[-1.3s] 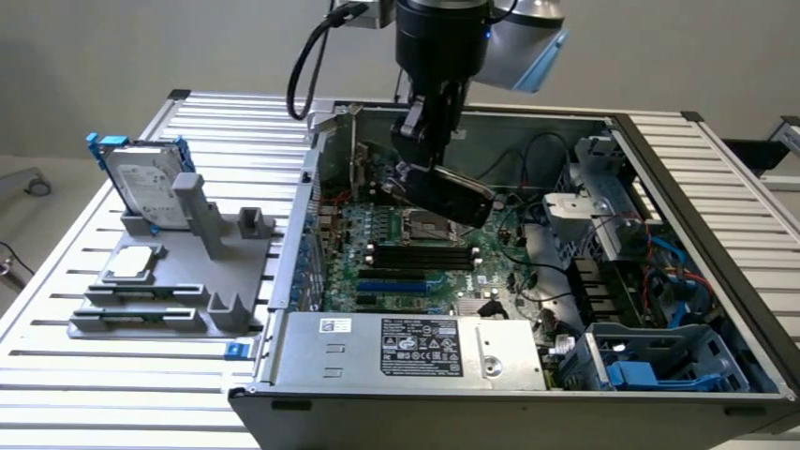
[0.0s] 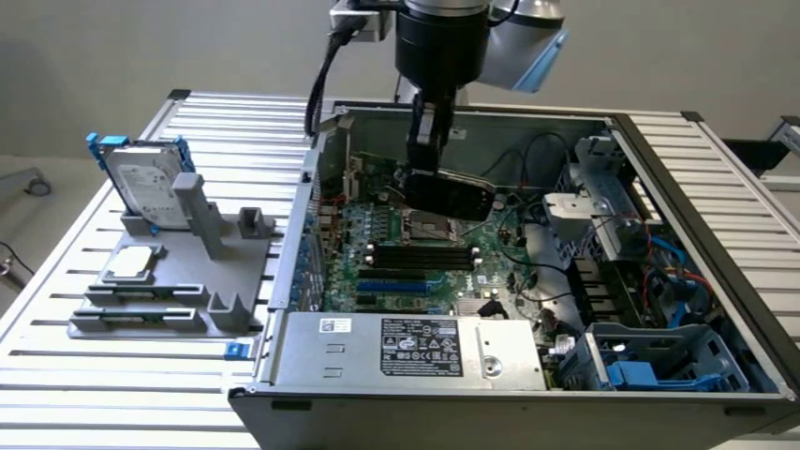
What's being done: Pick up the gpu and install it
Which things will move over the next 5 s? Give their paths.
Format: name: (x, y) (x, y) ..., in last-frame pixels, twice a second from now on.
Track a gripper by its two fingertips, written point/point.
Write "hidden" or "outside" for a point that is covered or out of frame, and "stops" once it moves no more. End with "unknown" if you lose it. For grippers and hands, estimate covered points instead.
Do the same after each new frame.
graphics card with black cooler: (421, 188) (421, 188) (426, 189) (429, 190) (424, 192) (419, 196) (414, 199) (409, 202) (406, 203) (402, 206) (400, 208)
gripper: (427, 175)/(424, 184) (426, 176)/(425, 186) (431, 177)/(431, 187) (436, 177)/(437, 187) (429, 179)/(429, 189) (425, 183)/(426, 193) (420, 187)/(420, 197) (415, 190)/(415, 200) (411, 192)/(411, 202) (405, 196)/(405, 206) (405, 196)/(405, 207)

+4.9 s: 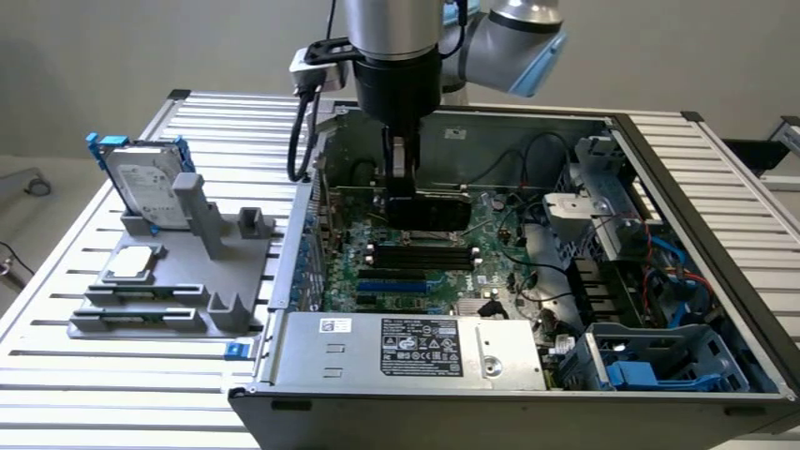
graphics card with black cooler: (400, 207) (400, 212) (401, 217) (401, 222) (405, 224) (404, 229) (403, 236) (400, 243) (398, 249) stops
gripper: (405, 196)/(405, 207) (405, 199)/(405, 209) (403, 206)/(403, 216) (406, 211)/(405, 222) (412, 211)/(412, 222) (411, 216)/(412, 227) (410, 224)/(410, 235) (408, 232)/(409, 243) (406, 237)/(407, 248) stops

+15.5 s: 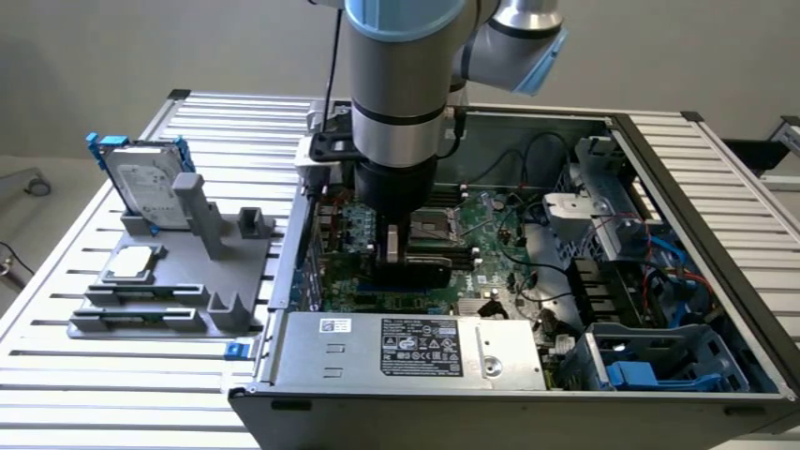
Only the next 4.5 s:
gripper: (390, 259)/(390, 270) (389, 259)/(389, 271) (389, 260)/(389, 271) (388, 260)/(389, 271) (388, 255)/(389, 275) (388, 249)/(389, 274) (388, 241)/(389, 266) (388, 239)/(389, 256) (389, 246)/(389, 248) (389, 247)/(389, 247)

